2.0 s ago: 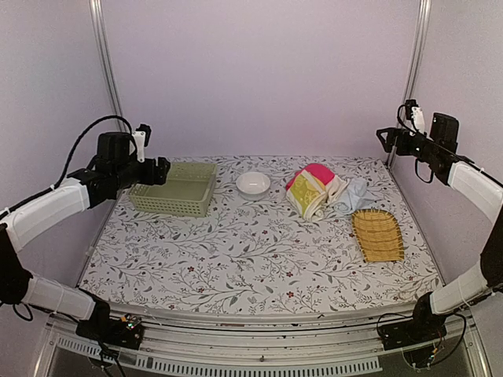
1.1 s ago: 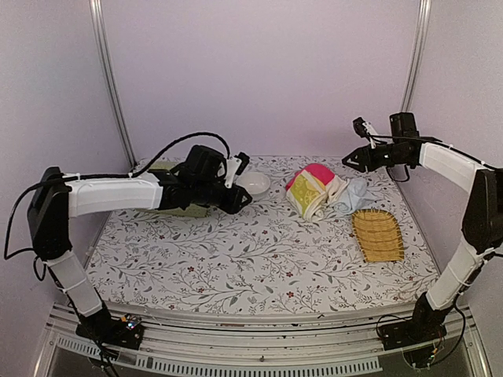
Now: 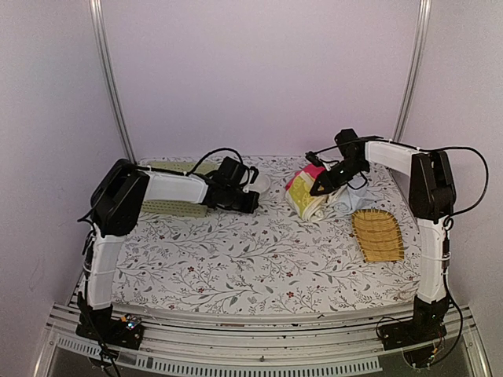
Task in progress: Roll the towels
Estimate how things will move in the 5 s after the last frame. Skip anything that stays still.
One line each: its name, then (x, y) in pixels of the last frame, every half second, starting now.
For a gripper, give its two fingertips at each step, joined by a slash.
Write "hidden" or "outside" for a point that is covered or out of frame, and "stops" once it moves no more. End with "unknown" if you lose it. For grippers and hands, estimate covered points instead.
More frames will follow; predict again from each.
green and white crocodile towel: (307, 195) (307, 195) (307, 195) (307, 195) (307, 196) (303, 182) (296, 196) (289, 222) (285, 223) (282, 224) (279, 224)
robot's left gripper: (256, 206)/(257, 206) (259, 208)/(259, 208) (258, 212)/(265, 213) (256, 213)/(263, 214) (252, 214)/(260, 216) (247, 211)/(254, 213) (223, 195)/(234, 195) (227, 212)/(233, 215) (267, 282)/(273, 294) (262, 300)/(265, 311) (256, 296)/(257, 297)
robot's right gripper: (311, 194)/(315, 192) (312, 194)/(320, 191) (312, 191)/(319, 188) (313, 192)/(319, 190) (312, 197)/(319, 194) (306, 179)/(307, 179) (315, 76)/(315, 76) (329, 183)/(330, 183) (340, 207)/(347, 202) (343, 230)/(346, 226) (350, 241)/(353, 238)

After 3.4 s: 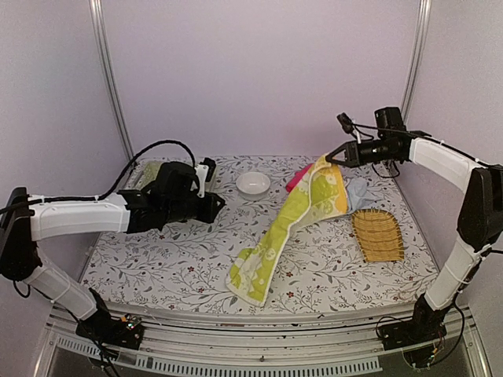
green and white crocodile towel: (289, 222) (286, 223) (283, 224) (280, 224) (276, 225) (273, 226) (270, 226) (267, 225) (264, 215) (265, 230) (274, 253)
woven bamboo tray: (378, 235) (380, 234) (381, 234) (383, 233) (384, 233) (385, 233) stops
robot's left gripper: (218, 202)/(225, 204) (269, 273)/(275, 285) (262, 301)/(265, 313) (260, 298)/(260, 298) (242, 278)/(242, 278) (236, 246)/(237, 246) (224, 233)/(224, 233) (208, 217)/(208, 217) (179, 187)/(179, 187) (169, 189)/(169, 189) (177, 194)/(191, 196)
robot's right gripper: (326, 159)/(326, 159) (337, 200)/(345, 196) (344, 228)/(347, 225) (347, 242)/(350, 239) (354, 238)/(358, 234) (340, 225)/(346, 213) (331, 229)/(337, 219) (336, 209)/(337, 208) (348, 177)/(349, 177) (365, 200)/(365, 199) (342, 191)/(348, 188)

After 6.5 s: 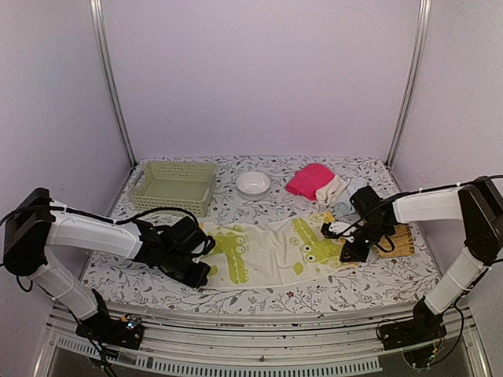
green and white crocodile towel: (275, 254) (265, 264) (266, 263) (267, 263) stops
robot's left gripper: (205, 285)/(205, 285) (187, 301)/(187, 301) (184, 251)/(184, 251) (188, 245)/(188, 245) (194, 235)/(194, 235) (191, 232)/(191, 232) (206, 264)/(206, 264) (189, 285)/(189, 285) (184, 286)/(184, 286) (175, 238)/(188, 238) (184, 225)/(193, 225)
robot's right gripper: (341, 261)/(343, 256) (344, 277)/(346, 270) (336, 224)/(338, 219) (333, 226)/(335, 224) (337, 227)/(340, 224) (343, 229)/(347, 225) (347, 255)/(349, 249) (349, 284)/(349, 278) (347, 286)/(348, 278) (344, 223)/(348, 215) (342, 204)/(347, 202)

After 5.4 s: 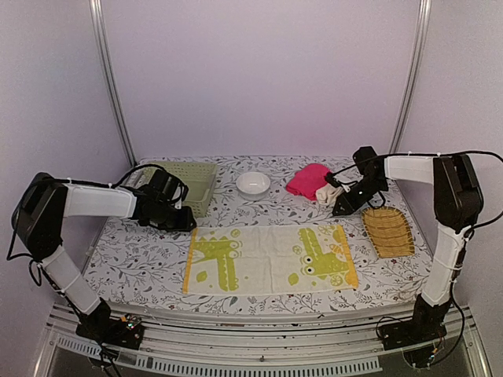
green and white crocodile towel: (270, 260) (270, 260) (270, 260) (270, 260) (270, 259) (270, 259) (270, 259) (270, 259) (269, 257) (268, 244) (267, 244)
robot's left gripper: (186, 226)/(195, 225) (187, 225)/(196, 225) (186, 225)/(195, 225) (185, 225)/(194, 225) (180, 221)/(193, 220) (190, 223)/(197, 223) (194, 227)/(199, 227) (195, 228)/(199, 229) (194, 224)/(194, 225) (189, 213)/(190, 213) (185, 212)/(186, 212)
robot's right gripper: (334, 214)/(338, 211) (338, 225)/(343, 221) (336, 227)/(341, 222) (335, 225)/(336, 224) (337, 224)/(338, 223) (338, 223)/(338, 223) (338, 223)/(338, 223) (338, 223)/(338, 223) (339, 222)/(339, 221) (340, 204)/(341, 203) (341, 202)/(342, 201)

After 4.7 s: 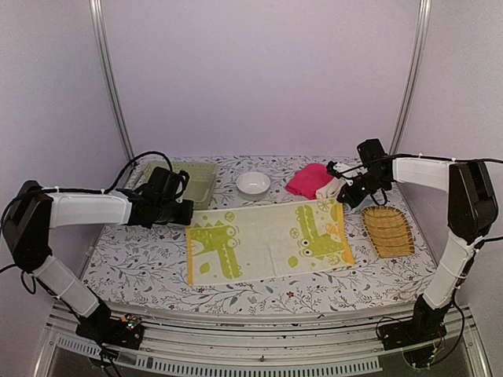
green and white crocodile towel: (267, 242) (268, 246) (268, 252) (269, 257) (269, 258) (270, 260) (270, 262) (270, 262) (270, 262) (266, 251) (265, 251)
robot's left gripper: (187, 211)/(188, 211) (184, 219)/(185, 219) (190, 232)/(191, 233) (189, 245)/(190, 245) (191, 263)/(192, 263) (194, 267)/(195, 267) (190, 265)/(197, 266) (201, 254)/(202, 254) (198, 265)/(198, 265) (189, 262)/(189, 262) (193, 251)/(193, 251)
robot's right gripper: (340, 199)/(340, 199) (342, 207)/(343, 206) (348, 218)/(349, 218) (350, 231)/(350, 230) (351, 246)/(351, 245) (352, 254)/(352, 253) (356, 262)/(358, 252) (343, 236)/(345, 231) (342, 243)/(345, 239) (330, 225)/(334, 220) (327, 219)/(330, 215)

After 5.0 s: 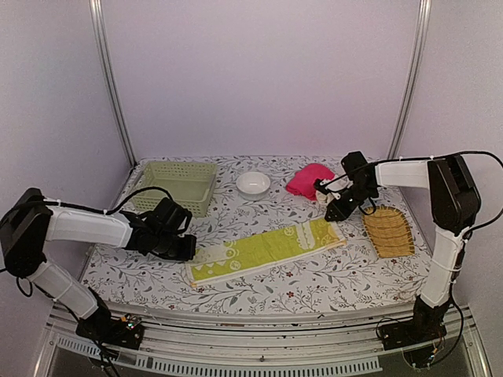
green and white crocodile towel: (265, 251) (265, 251) (260, 250) (259, 250) (258, 250) (258, 248) (260, 246) (269, 243) (267, 243) (261, 244) (248, 249)
robot's right gripper: (326, 219)/(330, 215) (323, 219)/(327, 216) (317, 216)/(321, 213) (324, 225)/(329, 222) (326, 227)/(333, 223) (324, 227)/(332, 221) (323, 223)/(324, 222) (336, 215)/(337, 214) (333, 202)/(334, 201) (303, 206)/(303, 205) (271, 222)/(271, 221)

